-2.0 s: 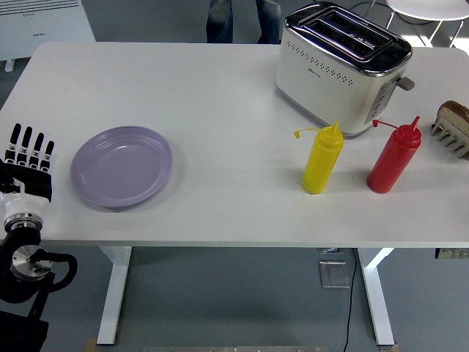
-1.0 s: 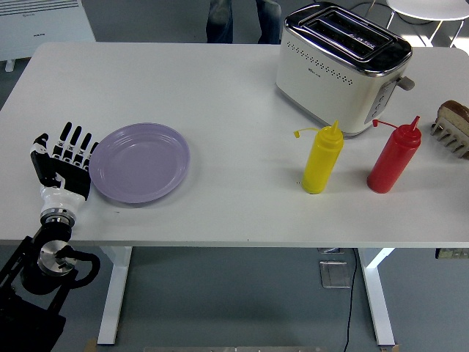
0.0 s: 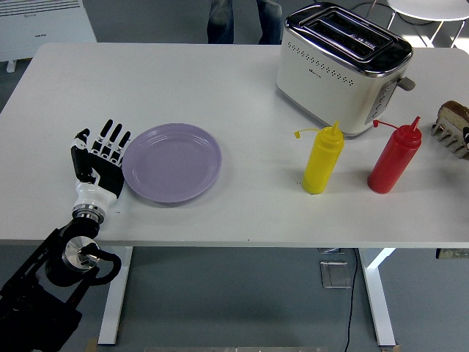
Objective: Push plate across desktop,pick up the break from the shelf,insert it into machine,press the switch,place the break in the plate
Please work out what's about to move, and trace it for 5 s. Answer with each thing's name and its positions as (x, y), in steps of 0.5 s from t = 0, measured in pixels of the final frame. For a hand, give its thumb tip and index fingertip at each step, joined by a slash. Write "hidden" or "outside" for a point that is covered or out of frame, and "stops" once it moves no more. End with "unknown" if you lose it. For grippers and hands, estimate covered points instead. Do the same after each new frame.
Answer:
purple plate: (171, 163) (194, 164) (223, 172) (235, 175) (240, 176) stops
slice of bread: (455, 126) (455, 126) (457, 122) (458, 113) (455, 86) (446, 37) (418, 14) (381, 9) (359, 7) (346, 17) (352, 21)
left robot hand: (87, 131)/(111, 121) (114, 126)/(138, 117) (145, 127)/(169, 120) (159, 127)/(183, 120) (154, 122)/(180, 115) (90, 105)/(118, 93) (8, 107)/(36, 87) (0, 117)/(14, 96) stops
right robot hand: (465, 130)/(468, 110) (465, 130)/(468, 110) (468, 128)/(468, 107) outside outside outside (452, 2)/(455, 0) (410, 0)/(413, 0) (383, 0)/(386, 0) (365, 0)/(368, 0) (374, 3)/(377, 0)

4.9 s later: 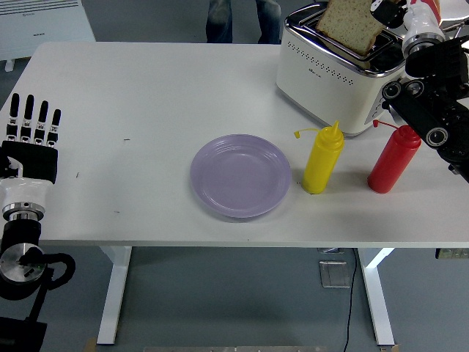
slice of bread: (352, 21) (353, 22) (344, 29) (339, 34) (339, 34) (339, 34) (339, 34) (339, 34) (339, 34) (338, 37) (337, 41)
gray toaster lever: hidden (406, 84) (406, 84) (406, 84) (406, 84) (406, 84) (406, 84) (406, 84) (405, 85) (402, 89) (400, 93)
right robot hand: (373, 2)/(377, 0) (377, 6)/(380, 0) (378, 3)/(382, 0) (420, 0)/(424, 0) (466, 31)/(468, 9) (443, 60)/(433, 53) (426, 77)/(415, 75) (421, 82)/(409, 80) (421, 83)/(410, 82) (417, 87)/(406, 88) (414, 92)/(403, 92)

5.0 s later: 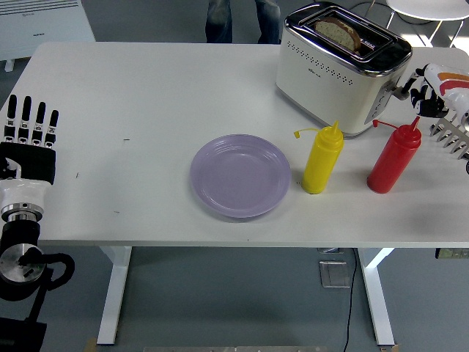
slice of bread: (337, 41) (336, 46) (337, 42) (338, 37) (338, 34) (338, 34) (338, 34) (338, 34) (338, 34) (338, 34) (343, 26)
right robot hand: (414, 92)/(403, 92) (408, 97)/(397, 98) (413, 91)/(402, 91) (434, 77)/(423, 75) (439, 54)/(445, 26) (407, 26)/(424, 0) (365, 22)/(374, 0) (335, 32)/(343, 0) (328, 31)/(334, 6) (331, 29)/(334, 10) (342, 14)/(344, 5)

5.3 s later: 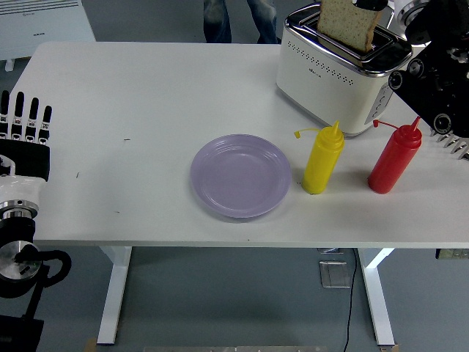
slice of bread: (348, 18) hidden (283, 48) (250, 115) (232, 144) (227, 160) (225, 166) stops
right robot hand: (350, 0)/(354, 0) outside (264, 26)/(258, 11) (243, 83)/(236, 70) (227, 113)/(220, 100) (222, 130)/(216, 118) (221, 137)/(215, 126) (217, 135)/(209, 108) (211, 111)/(201, 65) (264, 49)/(260, 17) (350, 0)/(355, 0)

